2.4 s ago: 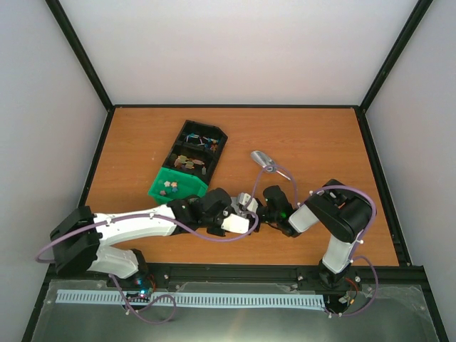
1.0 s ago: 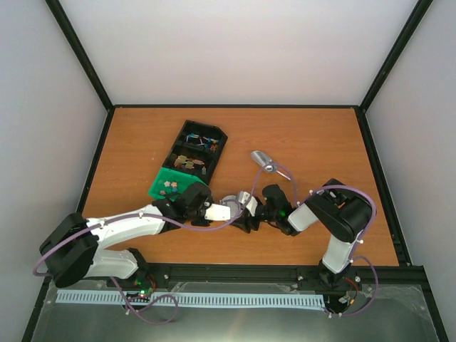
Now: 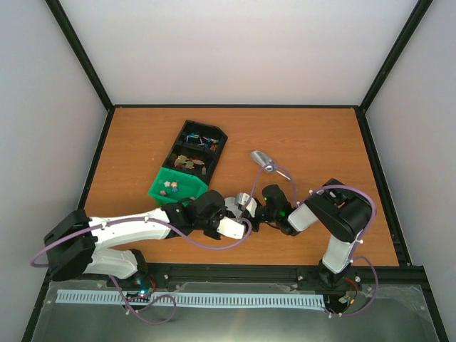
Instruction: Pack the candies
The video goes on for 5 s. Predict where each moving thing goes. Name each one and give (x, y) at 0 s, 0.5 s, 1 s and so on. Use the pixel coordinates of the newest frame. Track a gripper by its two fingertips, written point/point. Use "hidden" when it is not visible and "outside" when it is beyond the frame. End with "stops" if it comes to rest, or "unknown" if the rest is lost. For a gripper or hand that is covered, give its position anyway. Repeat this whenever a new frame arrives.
robot's left gripper: (236, 218)/(234, 227) (235, 215)/(235, 221) (226, 212)/(226, 216) (213, 211)/(213, 217) (232, 215)/(232, 224) (225, 213)/(225, 217) (208, 211)/(207, 216) (234, 215)/(234, 222) (225, 209)/(225, 213) (211, 204)/(211, 211) (230, 212)/(229, 221)

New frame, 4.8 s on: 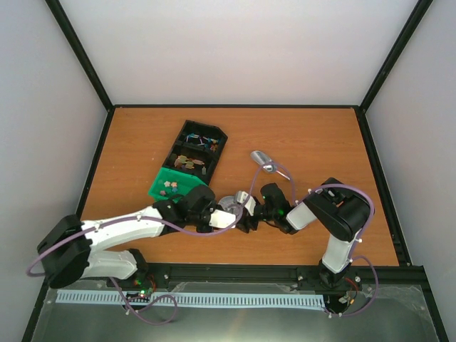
robot's left gripper: (224, 213)/(224, 221) (228, 211)/(228, 216) (208, 205)/(208, 210) (230, 211)/(230, 219) (227, 212)/(227, 216) (204, 210)/(205, 214) (229, 211)/(228, 219) (231, 210)/(231, 215) (213, 204)/(213, 209) (232, 212)/(232, 220) (230, 211)/(230, 215)

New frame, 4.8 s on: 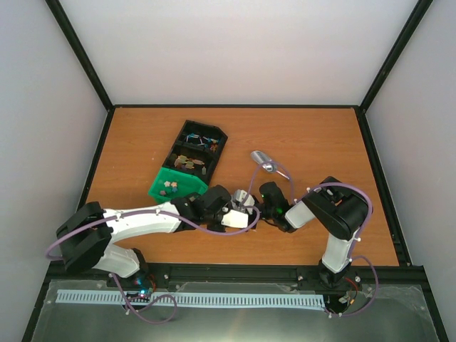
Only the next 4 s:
robot's left gripper: (233, 211)/(232, 218) (222, 208)/(222, 212) (217, 211)/(216, 219) (231, 210)/(231, 216) (217, 205)/(217, 210) (210, 199)/(210, 210) (208, 190)/(211, 214) (205, 172)/(214, 200) (176, 138)/(196, 148)
robot's right gripper: (227, 222)/(231, 205) (227, 220)/(232, 203) (227, 223)/(231, 205) (227, 221)/(232, 204) (227, 221)/(232, 204) (227, 223)/(231, 206) (231, 223)/(237, 199) (240, 207)/(244, 180) (262, 154)/(278, 130)

